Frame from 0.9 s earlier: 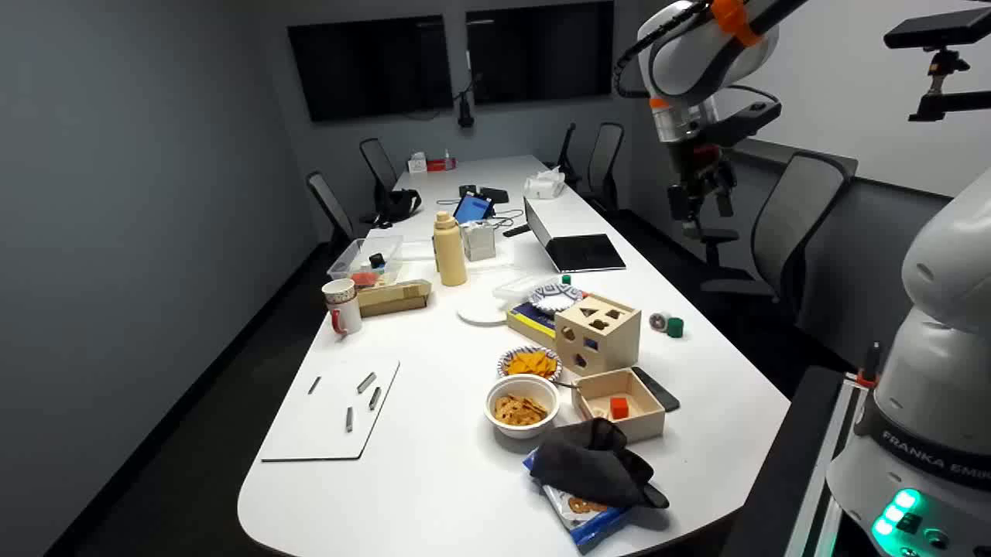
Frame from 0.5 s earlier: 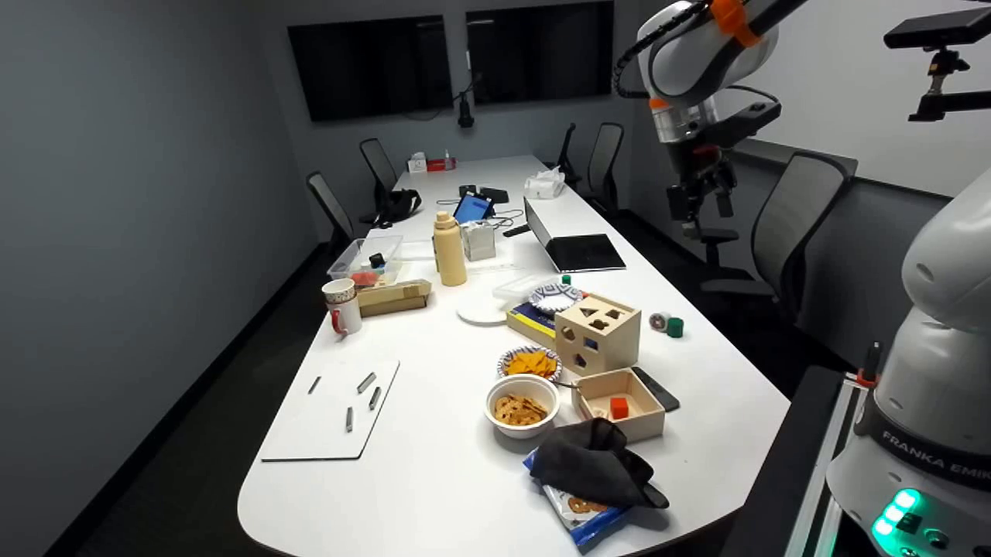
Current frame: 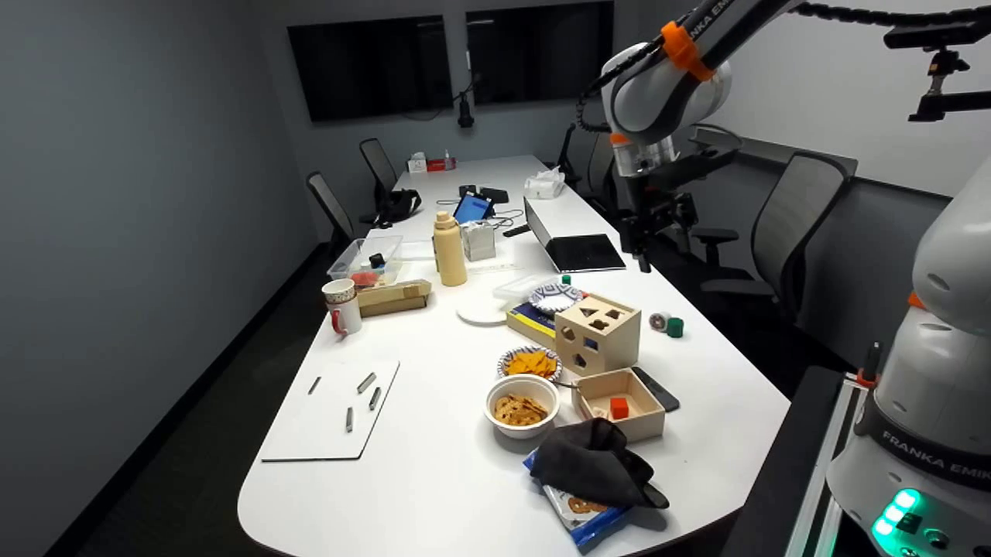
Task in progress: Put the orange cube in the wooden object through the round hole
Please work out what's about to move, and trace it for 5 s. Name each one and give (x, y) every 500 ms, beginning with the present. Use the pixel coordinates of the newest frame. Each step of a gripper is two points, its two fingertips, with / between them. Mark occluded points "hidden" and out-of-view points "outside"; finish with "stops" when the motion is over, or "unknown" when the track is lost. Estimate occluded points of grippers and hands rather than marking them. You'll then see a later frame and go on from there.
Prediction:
orange cube: (619, 408) (619, 408) (619, 408) (619, 408) (619, 408) (619, 408) (616, 407) (612, 400) (610, 375) (610, 326) (618, 305)
gripper: (683, 253)/(647, 272) (639, 310)/(596, 324) (632, 356)/(587, 360) (640, 386)/(594, 383) (640, 403)/(595, 397) (637, 405)/(593, 401) (625, 409)/(600, 407) (620, 410)/(604, 409) (617, 382)/(601, 384) (616, 326)/(602, 331) (625, 304)/(614, 310)

